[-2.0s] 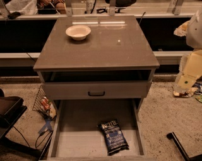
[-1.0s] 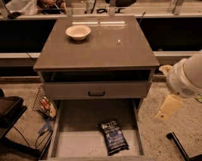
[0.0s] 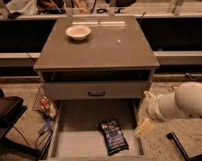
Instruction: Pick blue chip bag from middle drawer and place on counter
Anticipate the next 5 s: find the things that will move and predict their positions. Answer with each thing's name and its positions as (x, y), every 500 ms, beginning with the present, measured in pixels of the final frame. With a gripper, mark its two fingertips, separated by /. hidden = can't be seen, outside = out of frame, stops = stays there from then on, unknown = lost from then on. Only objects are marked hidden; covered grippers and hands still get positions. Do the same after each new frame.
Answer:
white gripper with yellow fingers: (136, 136)/(145, 92) (132, 135)/(143, 93) (123, 135)/(135, 98) (113, 137)/(126, 105) (109, 140)/(122, 110) (106, 145)/(118, 117) (104, 147)/(114, 122) (105, 139)/(109, 128) (106, 136)/(107, 130) (105, 137)/(108, 130) (104, 142)/(110, 126)

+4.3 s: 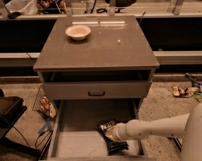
blue chip bag: (113, 136) (113, 135) (113, 135) (113, 135) (113, 134) (113, 133) (113, 130) (114, 130) (114, 129) (114, 127) (115, 123)
white gripper with yellow fingers: (106, 135)/(107, 131) (104, 140)/(109, 127) (103, 146)/(112, 124) (102, 150)/(114, 121) (102, 149)/(115, 120) (103, 145)/(116, 120) (105, 140)/(117, 122) (106, 137)/(116, 122) (106, 136)/(115, 123) (107, 133)/(115, 120) (109, 127)/(115, 115)

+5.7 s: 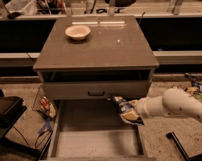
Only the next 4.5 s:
blue chip bag: (127, 111) (134, 97) (139, 82) (136, 67) (131, 53) (130, 50) (128, 48) (123, 39) (120, 38) (118, 39)
white gripper with yellow fingers: (121, 115)/(128, 103) (127, 101)/(136, 88) (132, 85)/(143, 72) (129, 70)/(141, 57) (123, 57)/(136, 44) (122, 54)/(135, 42) (122, 52)/(134, 39) (117, 43)/(128, 30) (114, 42)/(124, 29) (111, 43)/(122, 30)

